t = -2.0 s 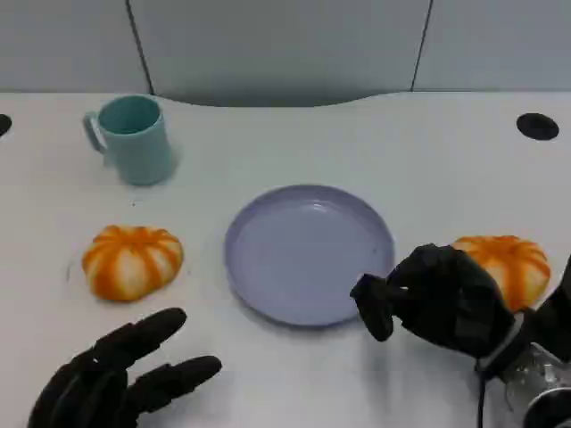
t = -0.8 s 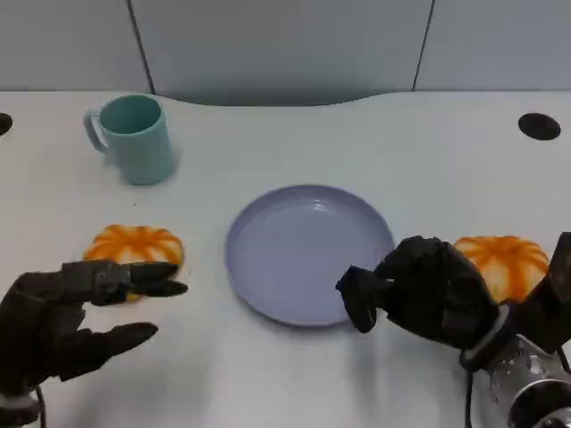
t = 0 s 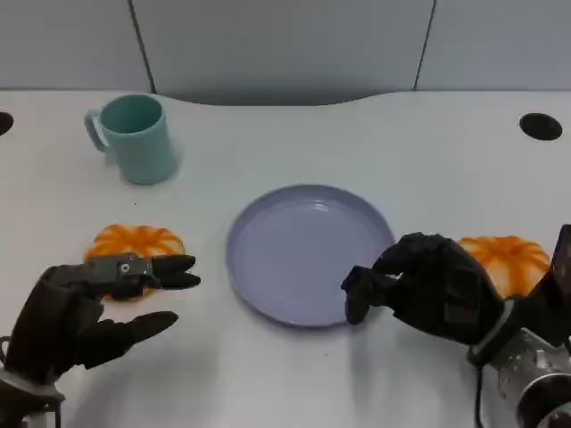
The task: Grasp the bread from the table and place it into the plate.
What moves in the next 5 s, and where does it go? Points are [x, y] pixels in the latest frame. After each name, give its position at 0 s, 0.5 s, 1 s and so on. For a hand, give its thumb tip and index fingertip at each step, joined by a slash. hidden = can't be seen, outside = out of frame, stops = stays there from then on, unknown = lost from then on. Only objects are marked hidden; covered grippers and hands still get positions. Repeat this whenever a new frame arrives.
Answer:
orange-striped bread bun: [134, 262] [134, 262] [134, 262] [132, 261] [130, 259] [114, 259] hidden [126, 255] [126, 249] stops
left black robot hand: [176, 317]/[194, 260] [188, 308]/[204, 254] [191, 308]/[205, 254] [182, 297]/[189, 249] [171, 282]/[169, 243] [158, 263]/[136, 258] [159, 251]/[134, 265] [176, 241]/[153, 228] [208, 228]/[187, 96] [204, 230]/[181, 92] [183, 239]/[160, 109]
right black robot hand: [344, 285]/[354, 322] [356, 288]/[351, 319] [363, 293]/[342, 316] [364, 294]/[339, 315] [364, 294]/[338, 313] [365, 296]/[340, 316] [366, 298]/[340, 319] [369, 298]/[343, 320] [378, 299]/[355, 323] [378, 300]/[355, 325] [379, 302]/[360, 327]

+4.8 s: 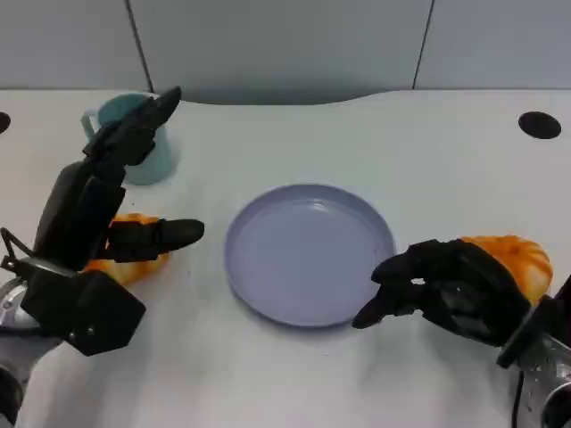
left black robot hand: [203, 228]/[179, 90] [154, 256]/[132, 138] [140, 263]/[118, 152] [142, 263]/[130, 157] [136, 269]/[141, 181] [136, 276]/[144, 206] [135, 268]/[145, 221] [147, 238]/[162, 210] [182, 196]/[195, 167] [166, 232]/[154, 151] [149, 253]/[143, 172]
right black robot hand: [378, 300]/[355, 325] [381, 303]/[368, 332] [383, 303]/[380, 336] [385, 303]/[386, 339] [386, 306]/[384, 341] [384, 307]/[381, 343] [383, 306]/[376, 340] [382, 305]/[373, 337] [380, 305]/[376, 339] stops

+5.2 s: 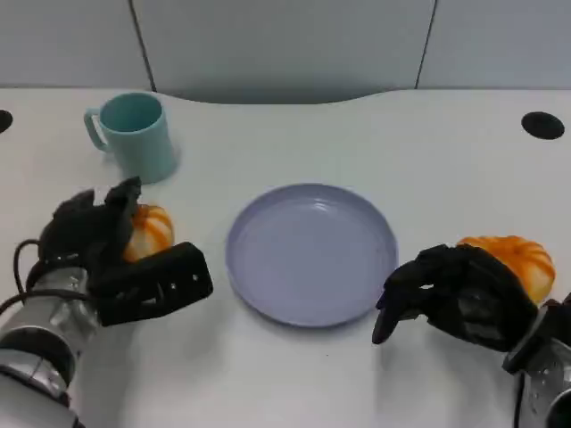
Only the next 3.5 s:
orange-striped bread bun: [125, 239] [129, 240] [137, 243] [152, 223] [238, 189] [301, 231] [320, 271] [323, 272]
left black robot hand: [143, 262]/[138, 180] [143, 274]/[152, 205] [150, 269]/[162, 221] [171, 240]/[185, 198] [265, 206]/[269, 165] [313, 219]/[309, 154] [274, 208]/[264, 150] [225, 230]/[199, 188]
right black robot hand: [378, 306]/[376, 342] [376, 313]/[388, 354] [378, 314]/[388, 353] [378, 305]/[385, 344] [373, 299]/[380, 338] [365, 295]/[377, 336] [367, 293]/[362, 326] [373, 287]/[360, 314]

